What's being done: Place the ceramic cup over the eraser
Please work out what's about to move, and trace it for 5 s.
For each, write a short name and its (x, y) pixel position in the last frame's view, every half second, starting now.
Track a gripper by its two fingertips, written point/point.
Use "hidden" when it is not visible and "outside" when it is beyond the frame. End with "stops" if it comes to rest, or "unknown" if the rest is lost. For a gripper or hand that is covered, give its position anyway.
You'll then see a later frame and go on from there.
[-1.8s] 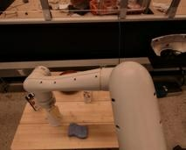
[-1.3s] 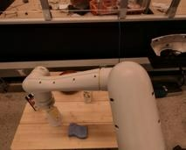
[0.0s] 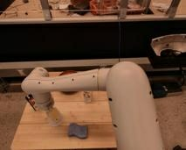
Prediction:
white ceramic cup: (54, 117) (54, 117) (54, 117) (56, 117) (58, 118) (60, 119) (61, 119) (61, 119) (60, 117) (59, 115) (57, 114)
robot's right gripper: (57, 123)/(43, 111) (57, 124)/(43, 112) (59, 124)/(44, 112) (62, 125)/(47, 113) (64, 125)/(50, 112) (65, 124)/(53, 112) (62, 120)/(58, 116) (60, 117)/(59, 116) (61, 112)/(58, 109) (58, 107)/(56, 104) (54, 106)/(53, 105)

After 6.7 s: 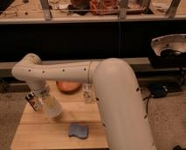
white ceramic cup: (53, 108) (57, 113) (58, 114) (58, 114) (58, 114) (58, 114) (57, 113) (56, 112) (54, 108) (49, 94) (45, 83)
robot's right gripper: (54, 110)/(44, 98) (52, 106)/(47, 100) (53, 106)/(47, 100) (57, 111)/(43, 99) (60, 114)/(46, 101) (61, 116)/(47, 104) (60, 114)/(54, 108) (58, 111)/(57, 110) (54, 105)/(53, 104) (49, 91)/(48, 90) (46, 78)/(45, 77)

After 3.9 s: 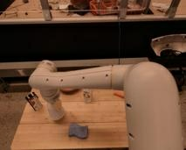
white ceramic cup: (56, 111) (50, 97) (46, 83) (40, 85) (34, 84) (30, 86) (30, 88) (30, 90) (30, 91) (32, 95) (33, 98)
robot's right gripper: (55, 107)/(54, 106) (50, 94)/(49, 94) (47, 79)/(46, 78) (42, 80)/(41, 79) (36, 81)/(35, 80) (29, 82)/(28, 82) (30, 84)/(29, 83) (30, 86)/(29, 85) (30, 87)/(29, 86) (32, 90)/(30, 89) (36, 97)/(24, 91)

